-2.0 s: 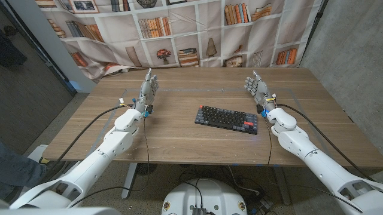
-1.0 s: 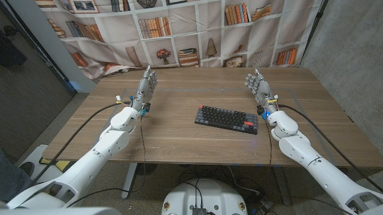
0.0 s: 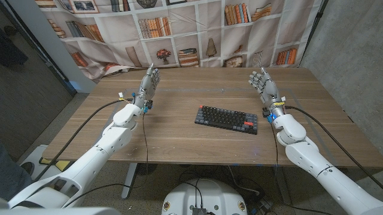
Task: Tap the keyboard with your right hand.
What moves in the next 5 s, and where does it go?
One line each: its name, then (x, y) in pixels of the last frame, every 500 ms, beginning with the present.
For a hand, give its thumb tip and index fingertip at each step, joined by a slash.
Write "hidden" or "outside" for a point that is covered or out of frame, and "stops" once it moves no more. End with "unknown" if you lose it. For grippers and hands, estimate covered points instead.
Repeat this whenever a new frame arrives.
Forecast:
left robot hand: (153, 64)/(157, 69) (155, 63)/(159, 69) (157, 63)/(161, 70) (158, 64)/(162, 70) (159, 66)/(162, 71) stops
right robot hand: (262, 67)/(253, 72) (267, 70)/(256, 74) (270, 72)/(258, 75) (271, 75)/(259, 76) (270, 82)/(261, 77) (268, 91)/(263, 77) (263, 90)/(265, 77) (258, 91)/(263, 78) (255, 92)/(257, 77) (251, 93)/(252, 77) (247, 94)/(245, 78)

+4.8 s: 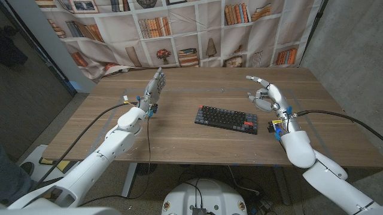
right robot hand: (248, 93)/(247, 77) (245, 94)/(241, 79) (241, 99)/(235, 87) (241, 105)/(233, 93) (242, 109)/(234, 99) (241, 114)/(232, 104) (240, 119)/(231, 110) (241, 122)/(233, 114) stops

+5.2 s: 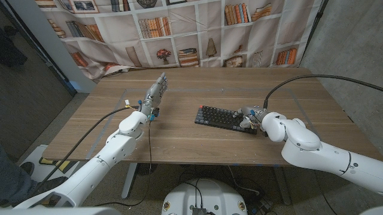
right robot hand: (241, 125)/(233, 117) (241, 125)/(233, 118) (241, 125)/(233, 118) (240, 125)/(233, 118) (240, 123)/(234, 116) (241, 120)/(235, 112) (242, 115)/(235, 107) (241, 109)/(233, 99) (239, 103)/(231, 91) (242, 95)/(234, 86) (245, 87)/(238, 82)

